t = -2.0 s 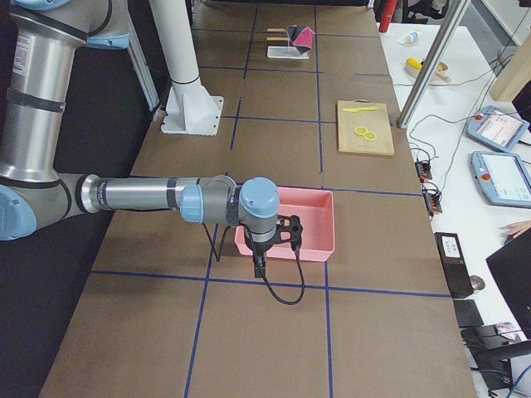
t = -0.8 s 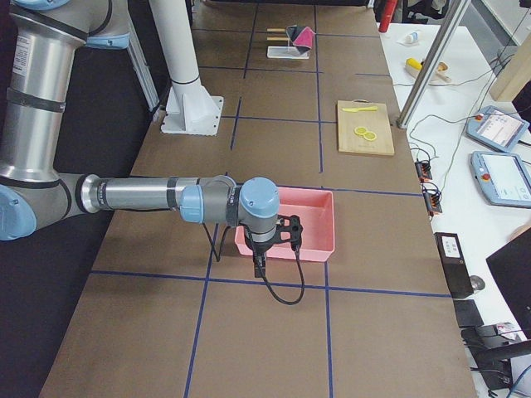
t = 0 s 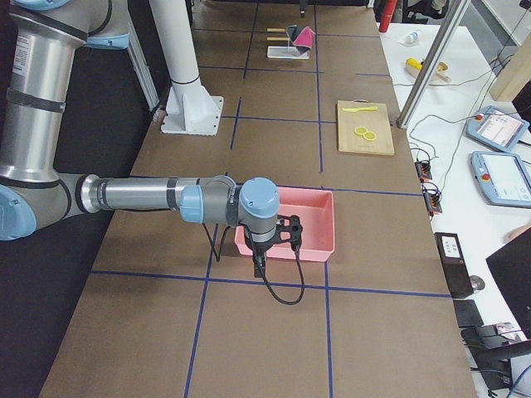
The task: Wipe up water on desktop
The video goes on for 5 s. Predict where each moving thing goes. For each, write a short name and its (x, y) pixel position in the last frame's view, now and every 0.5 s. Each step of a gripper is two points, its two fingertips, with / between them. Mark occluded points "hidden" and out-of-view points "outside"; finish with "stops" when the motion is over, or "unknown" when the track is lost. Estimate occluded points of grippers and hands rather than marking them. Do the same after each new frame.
pink and grey cloth: (301, 38) (301, 38) (301, 38) (301, 37) (300, 37) (307, 36) (313, 37) (309, 48) (302, 57) (295, 67) (290, 74)
robot's left gripper: (305, 12)/(303, 18) (301, 23)/(300, 29) (299, 27)/(299, 31) (299, 29)/(299, 30) (299, 27)/(299, 28) (306, 25)/(306, 26) (312, 27)/(312, 27) (309, 37)/(309, 37) (304, 43)/(305, 43) (296, 51)/(297, 51) (287, 59)/(288, 59)
robot's right gripper: (259, 242)/(260, 271) (259, 243)/(260, 271) (259, 243)/(259, 272) (259, 243)/(259, 272) (259, 242)/(260, 271) (268, 230)/(272, 259) (285, 200)/(299, 222) (299, 155)/(317, 171) (298, 107)/(317, 119) (288, 78)/(307, 87) (280, 66)/(299, 73)

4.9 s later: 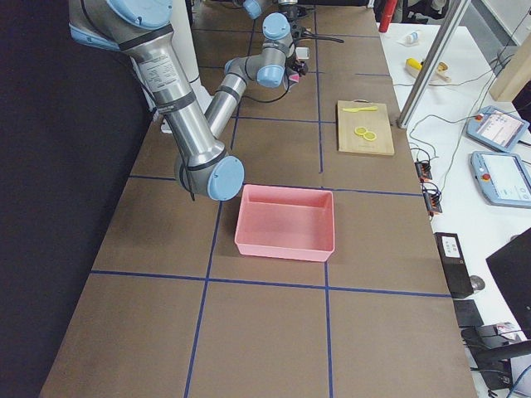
robot's left gripper: (288, 58)/(289, 58) (286, 59)/(287, 59) (288, 57)/(289, 57) (294, 55)/(295, 55) (297, 55)/(298, 55) (288, 60)/(289, 60) (285, 61)/(286, 61) (285, 60)/(286, 60) (285, 60)/(286, 60) (283, 59)/(288, 59) (281, 50)/(300, 48)
robot's right gripper: (281, 67)/(300, 74) (277, 65)/(296, 72) (274, 64)/(293, 71) (273, 65)/(292, 71) (271, 65)/(290, 72) (271, 66)/(290, 72) (271, 67)/(290, 73) (272, 68)/(289, 74) (275, 69)/(285, 73) (279, 72)/(280, 72) (279, 75)/(280, 76)

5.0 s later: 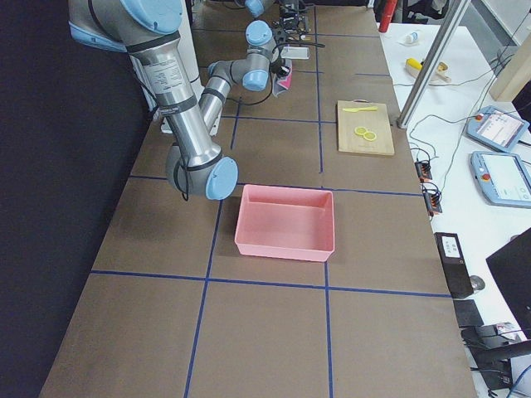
pink and grey cloth: (282, 78) (283, 91) (285, 104) (282, 113) (276, 117) (273, 119) (273, 122) (276, 129) (282, 141) (281, 138) (278, 133)
robot's left gripper: (282, 49)/(301, 47) (293, 34)/(306, 31) (303, 26)/(306, 30) (302, 14)/(297, 22) outside/(293, 5) outside stops
robot's right gripper: (279, 76)/(280, 76) (284, 94)/(285, 94) (288, 105)/(288, 105) (278, 110)/(278, 111) (275, 115)/(275, 116) (269, 116)/(269, 117) (268, 122)/(268, 123) (274, 122)/(274, 123) (280, 141)/(280, 142) (278, 160)/(278, 160) (276, 160)/(276, 160)

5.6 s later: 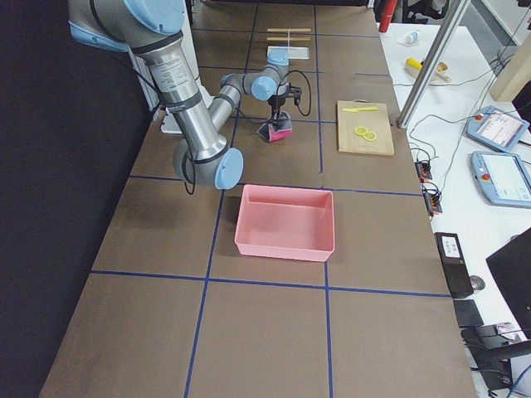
pink and grey cloth: (275, 128) (275, 123) (276, 123) (279, 132) (282, 141) (284, 157) (286, 174) (288, 191) (286, 207) (282, 221) (279, 233)
robot's right gripper: (275, 126)/(275, 127) (272, 111)/(272, 112) (273, 123)/(273, 124) (279, 140)/(279, 141) (281, 138)/(281, 139) (295, 143)/(296, 144) (296, 178)/(297, 179) (287, 194)/(287, 195) (285, 197)/(286, 205) (281, 194)/(284, 217) (265, 229)/(269, 256)

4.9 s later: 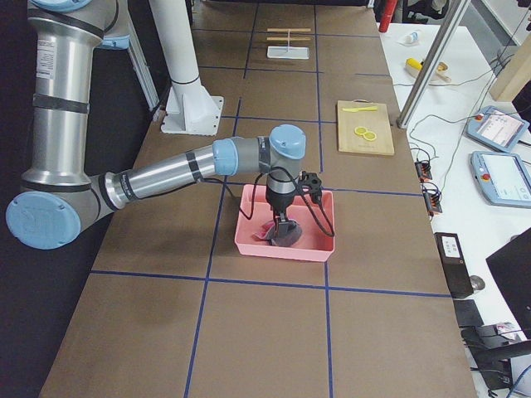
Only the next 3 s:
robot's right gripper: (269, 220)/(274, 246) (254, 248)/(256, 278) stops

